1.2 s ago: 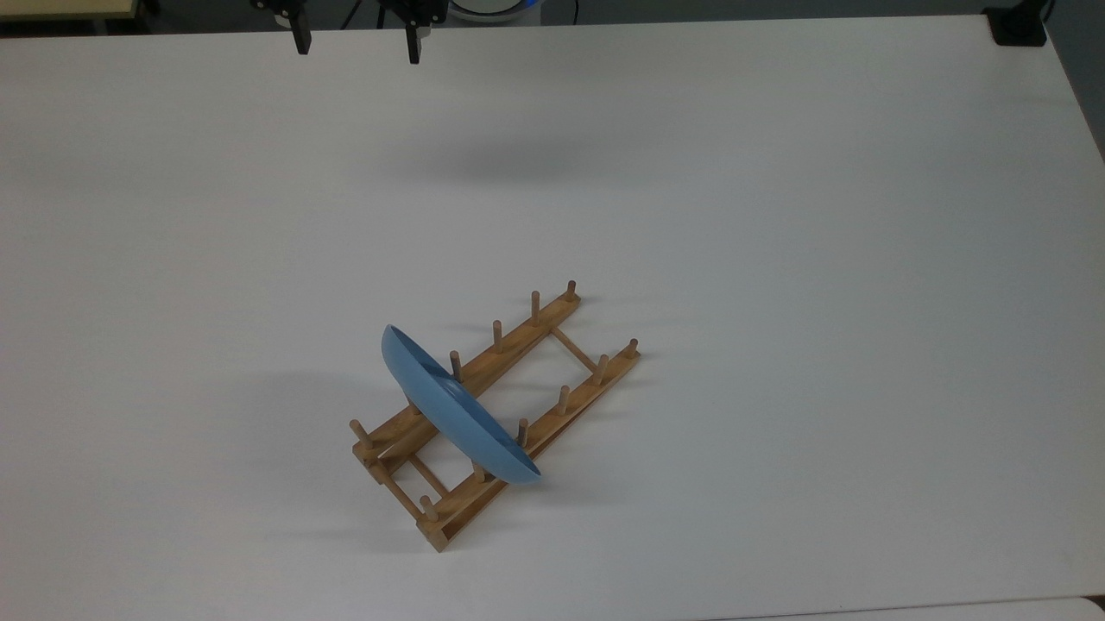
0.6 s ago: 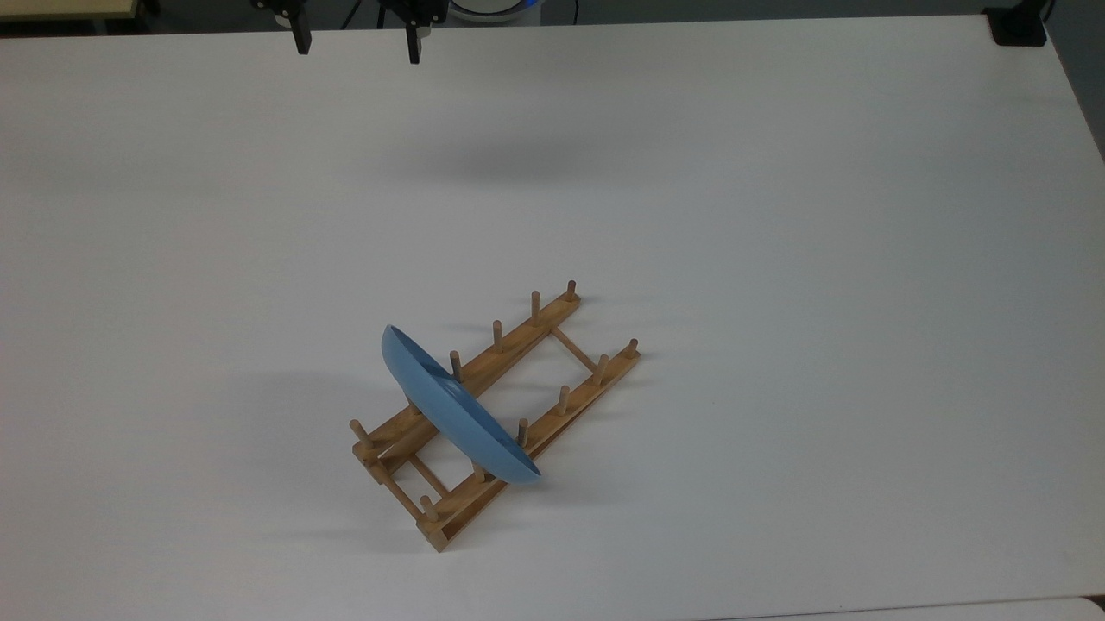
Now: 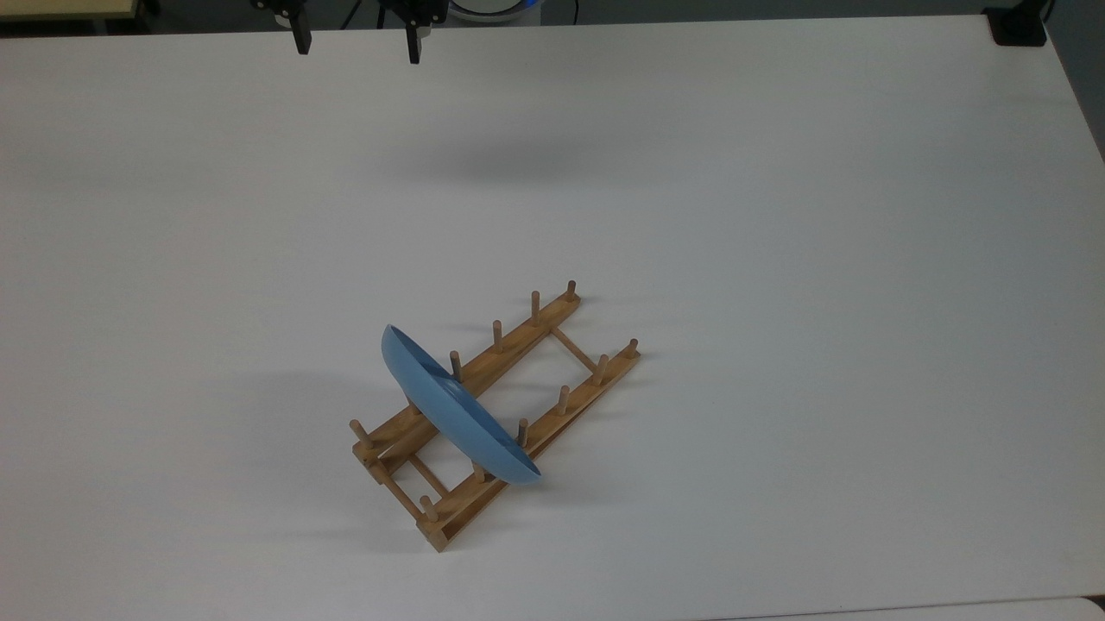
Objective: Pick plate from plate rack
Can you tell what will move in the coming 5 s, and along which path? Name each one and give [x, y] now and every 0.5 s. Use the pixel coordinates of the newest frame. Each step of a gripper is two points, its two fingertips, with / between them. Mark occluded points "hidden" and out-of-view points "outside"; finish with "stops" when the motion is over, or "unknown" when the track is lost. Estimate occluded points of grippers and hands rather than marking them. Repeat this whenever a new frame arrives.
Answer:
blue plate: [459, 405] [459, 405] [459, 405] [459, 405] [459, 405] [459, 405] [459, 405] [462, 409] [459, 415] [430, 386] [433, 249]
gripper: [311, 51]/[411, 60] [312, 50]/[412, 59] [311, 54]/[412, 55] [285, 79]/[391, 73] [263, 183]/[378, 184] [337, 307]/[436, 330] [364, 332]/[435, 352] [378, 345]/[420, 357] [382, 352]/[389, 354] [338, 324]/[345, 326] [340, 191]/[347, 192]

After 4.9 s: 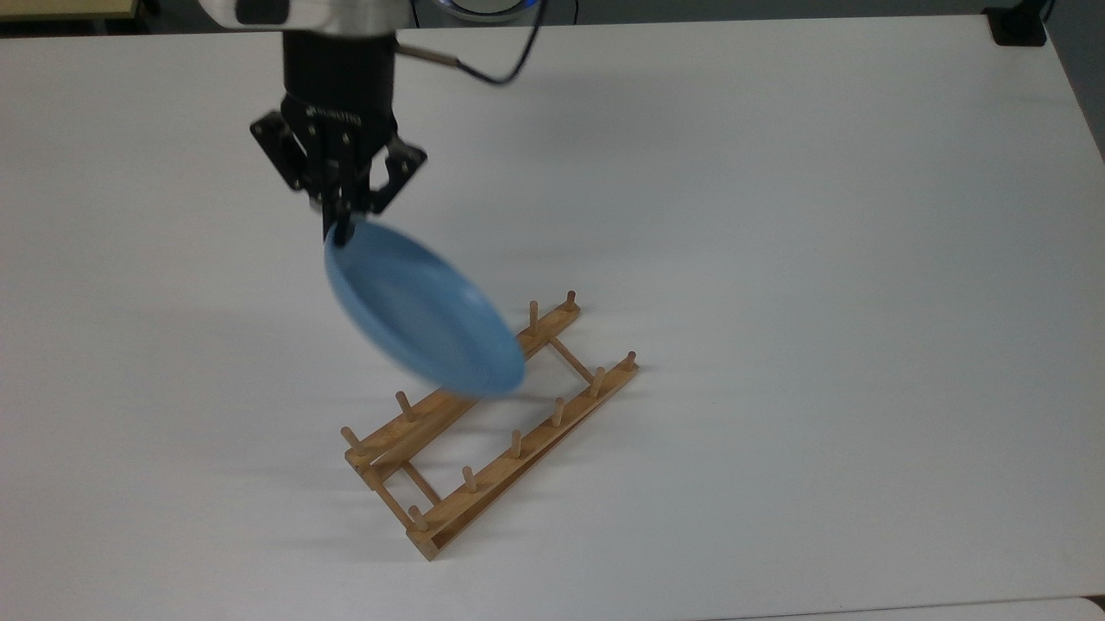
blue plate: [425, 309] [451, 118] [457, 94] [463, 138] [467, 181] [468, 198] stops
gripper: [335, 243]/[342, 245] [353, 100]/[359, 98] [374, 105]/[379, 102] [385, 151]/[389, 148] [392, 191]/[396, 189] [392, 207]/[401, 204] [355, 211]/[415, 193] [323, 124]/[404, 125] [361, 20]/[449, 27] [327, 41]/[424, 44] [312, 43]/[409, 47]

